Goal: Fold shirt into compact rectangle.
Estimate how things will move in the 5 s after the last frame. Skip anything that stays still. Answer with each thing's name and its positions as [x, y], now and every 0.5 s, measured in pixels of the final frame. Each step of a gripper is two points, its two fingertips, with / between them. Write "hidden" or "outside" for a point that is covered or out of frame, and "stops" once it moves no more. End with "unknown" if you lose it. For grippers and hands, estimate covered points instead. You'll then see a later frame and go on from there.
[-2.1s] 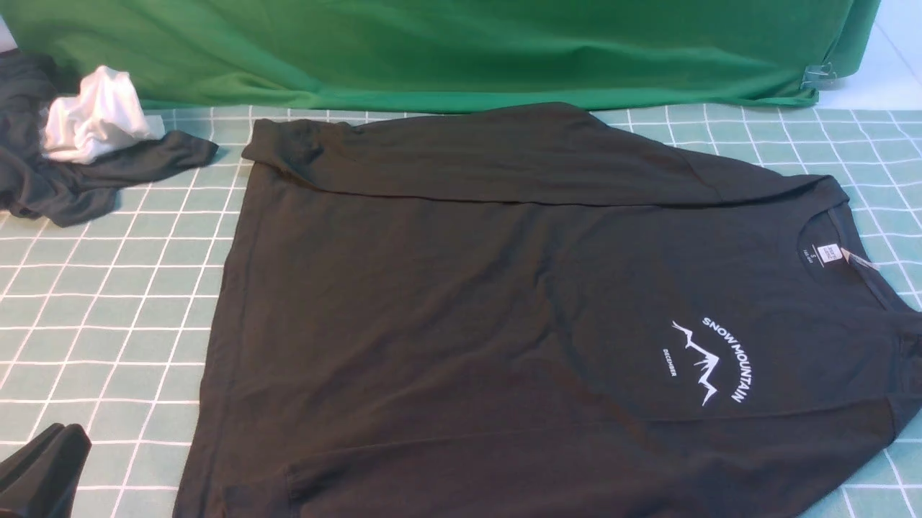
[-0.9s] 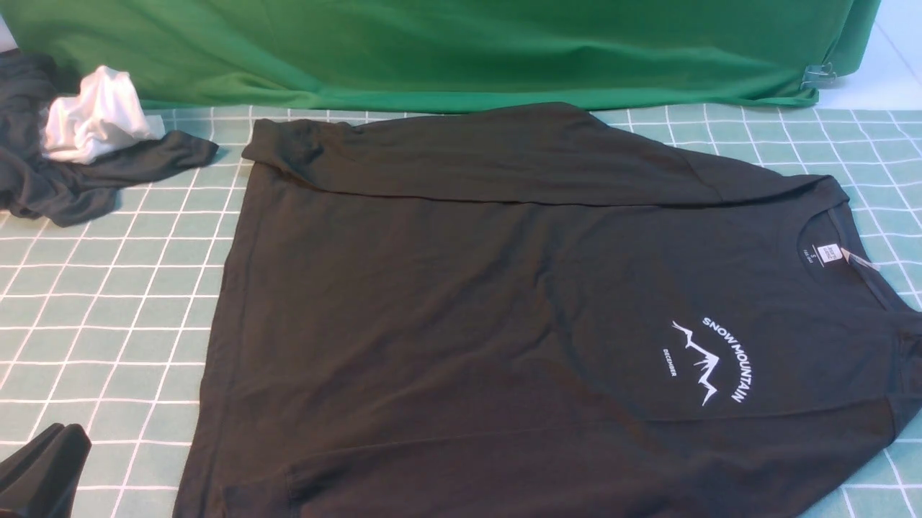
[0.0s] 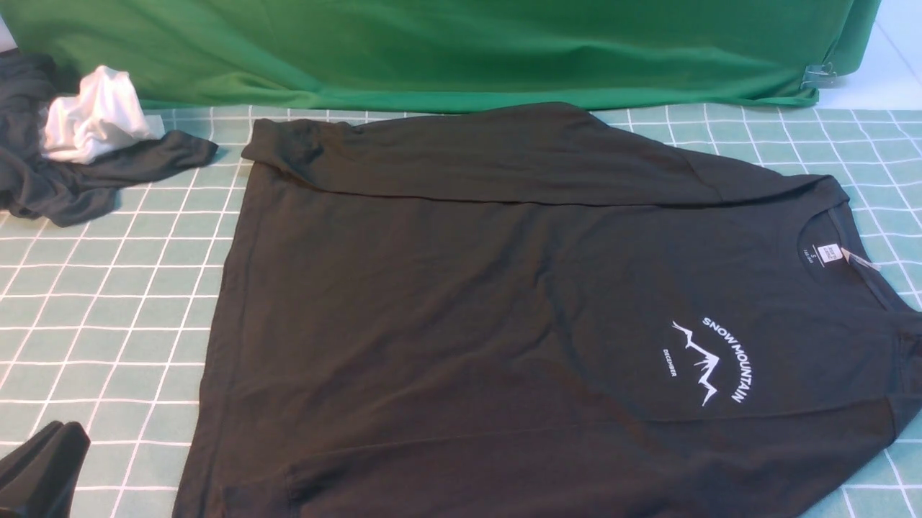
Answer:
dark long-sleeve shirt: [524, 331] [524, 331] [524, 331] [524, 331] [524, 331] [524, 331] [524, 330] [522, 328] [514, 312] stops
robot's left gripper: [67, 438]/[70, 438] [42, 390]/[42, 389] outside [234, 475]/[241, 474] [222, 491]/[265, 488] [226, 492]/[275, 490] [243, 497]/[245, 497] [232, 407]/[233, 407] [242, 215]/[243, 215] [243, 243]/[268, 239] [263, 134]/[299, 111]

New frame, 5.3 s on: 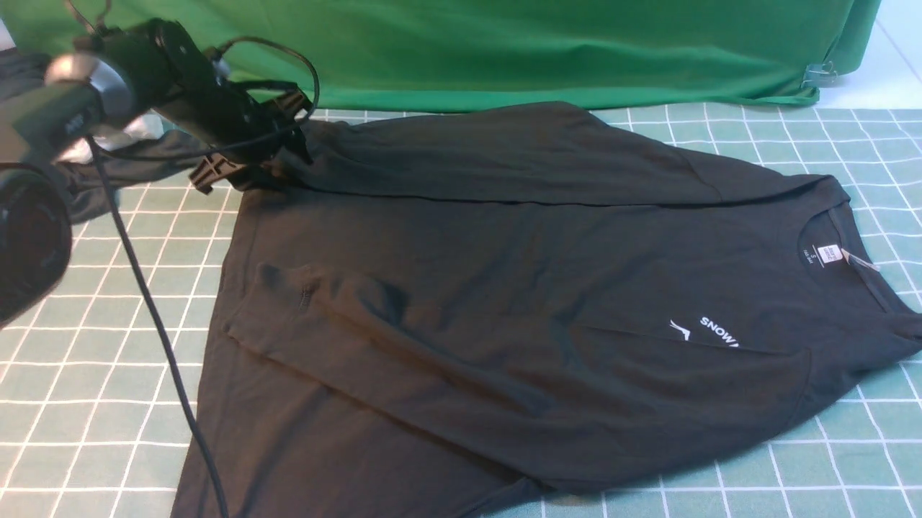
robot's left gripper: [281, 180]/[306, 160] [287, 164]/[306, 146] [292, 124]/[293, 123] [278, 197]/[279, 196] [221, 344]/[223, 343] [173, 324]/[230, 313] outside outside outside [186, 463]/[188, 463] [186, 460]/[188, 460]
robot's right gripper: outside outside outside outside outside outside outside outside outside [789, 390]/[817, 365] [690, 504]/[699, 445]

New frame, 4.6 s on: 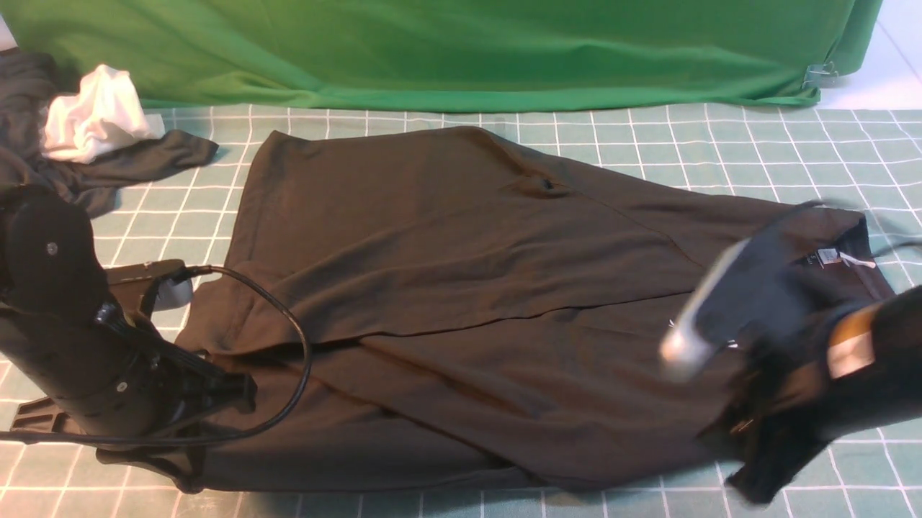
dark long-sleeve shirt: [510, 319] [510, 319] [510, 319] [516, 337] [524, 364] [524, 366] [524, 366] [524, 366] [524, 366] [529, 350] [538, 325]
robot's left gripper: [185, 463]/[188, 463] [186, 460]/[188, 460] [186, 459]/[188, 459] [178, 453]/[180, 452] [156, 505]/[158, 505] outside outside outside outside outside [228, 426]/[229, 425]
robot's right gripper: [713, 440]/[736, 397] [693, 491]/[705, 434] [684, 465]/[694, 419] [714, 467]/[715, 463] outside [735, 516]/[737, 512] [731, 513]/[732, 510] [724, 510]/[725, 506] [724, 510]/[725, 506] [723, 508]/[725, 505] [699, 447]/[701, 444]

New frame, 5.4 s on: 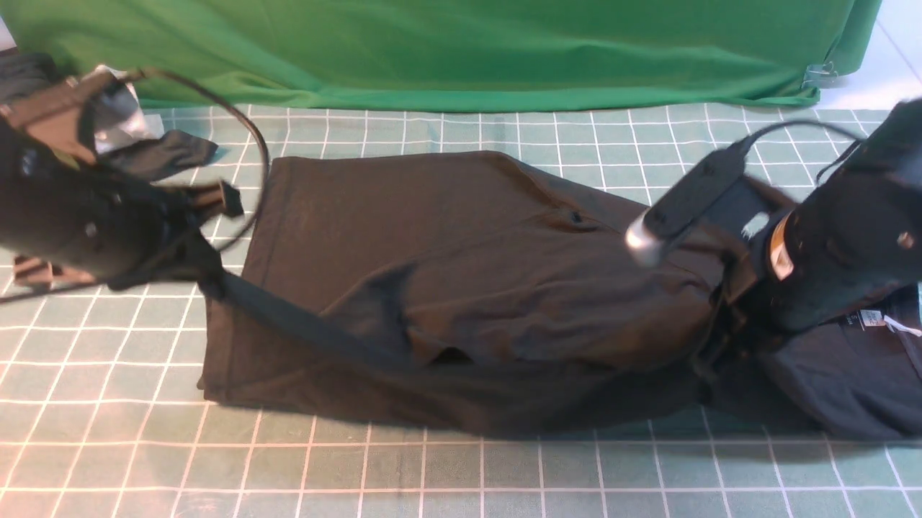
dark long-sleeve shirt: [545, 305] [536, 291] [533, 253] [536, 246] stops
robot's left gripper: [207, 266]/[208, 266] [226, 202]/[228, 202] [255, 114]/[256, 114] [278, 148]/[280, 148] [227, 66]/[258, 51] [250, 113]/[265, 106] [253, 165]/[268, 160] [292, 180]/[308, 178] [263, 136]/[279, 135] [259, 227]/[277, 224] [250, 282]/[268, 281]
robot's right gripper: [729, 326]/[731, 324] [701, 271]/[703, 269] [672, 166]/[675, 164] [646, 166]/[670, 149] [645, 131]/[648, 129] [576, 187]/[577, 186] [635, 86]/[641, 85] [727, 92]/[729, 92] [731, 136]/[732, 136] [775, 181]/[776, 181] [799, 188]/[801, 187]

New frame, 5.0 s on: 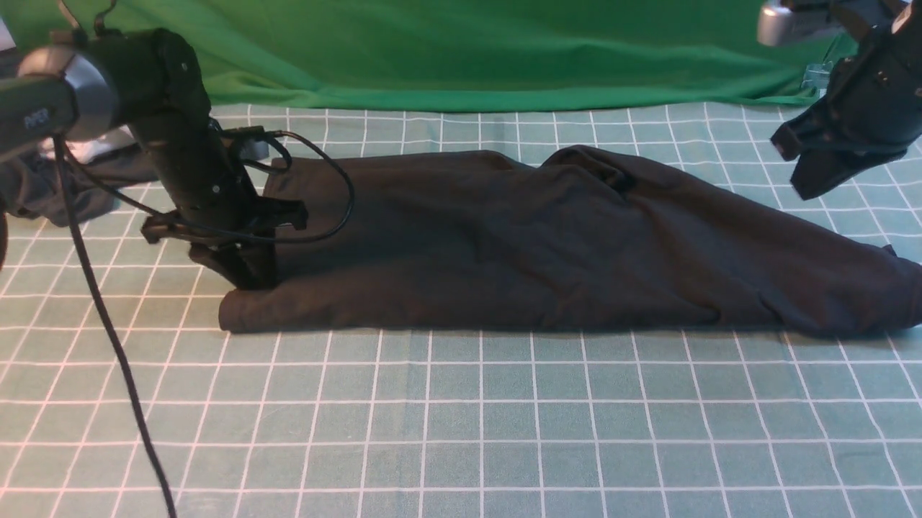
dark long-sleeve shirt: [536, 246] [536, 246] [536, 246] [538, 249] [547, 261] [556, 274] [578, 298] [619, 338] [683, 363] [660, 348] [621, 356]
robot's left gripper: [250, 282]/[268, 281] [219, 189]/[240, 188] [226, 208]/[253, 205] [212, 305]/[251, 299] [209, 323]/[262, 314] [261, 332]/[267, 330] [245, 401]/[250, 400] [266, 382]/[308, 374] [244, 237]/[310, 225] [267, 177]/[282, 174] [276, 162]/[277, 162]
robot's right gripper: [799, 188]/[801, 187] [912, 204]/[915, 203] [871, 260]/outside [854, 307]/[894, 312] [869, 309]/[875, 309] [868, 310]/[873, 311] outside outside outside outside [472, 266]/[483, 265]

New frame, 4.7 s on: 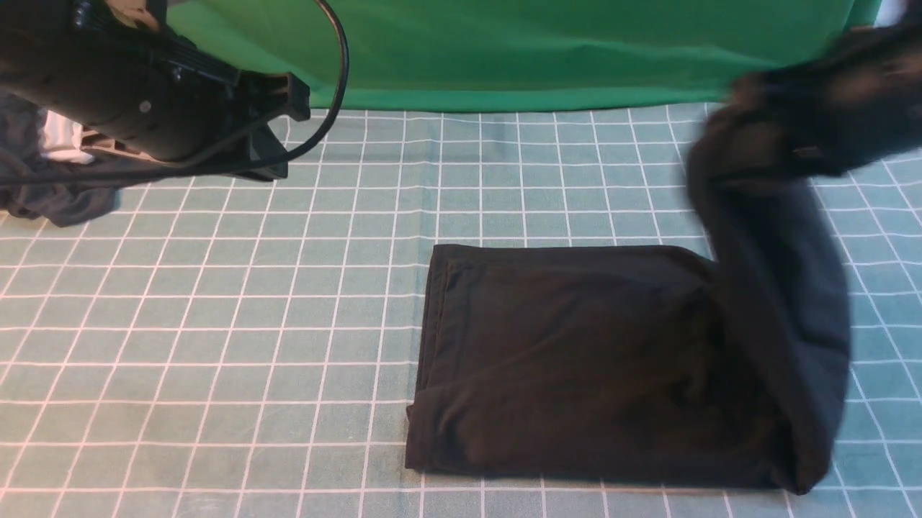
dark long-sleeve shirt: [651, 342] [601, 366] [593, 366] [592, 365] stops
robot's left gripper: [275, 165]/[277, 165] [275, 162]/[277, 162] [275, 167]/[277, 167] [274, 168]/[277, 168] [278, 177]/[282, 177] [419, 323]/[422, 323] [357, 344]/[361, 343] [307, 184]/[311, 183] [298, 187]/[302, 186] [297, 178]/[301, 177] [287, 169]/[291, 168]
robot's right gripper: [730, 163]/[736, 163] [427, 335]/[441, 332] [436, 313]/[493, 301] [560, 363]/[562, 362] [490, 250]/[492, 249] [672, 165]/[674, 164] [828, 222]/[830, 221] outside outside outside outside

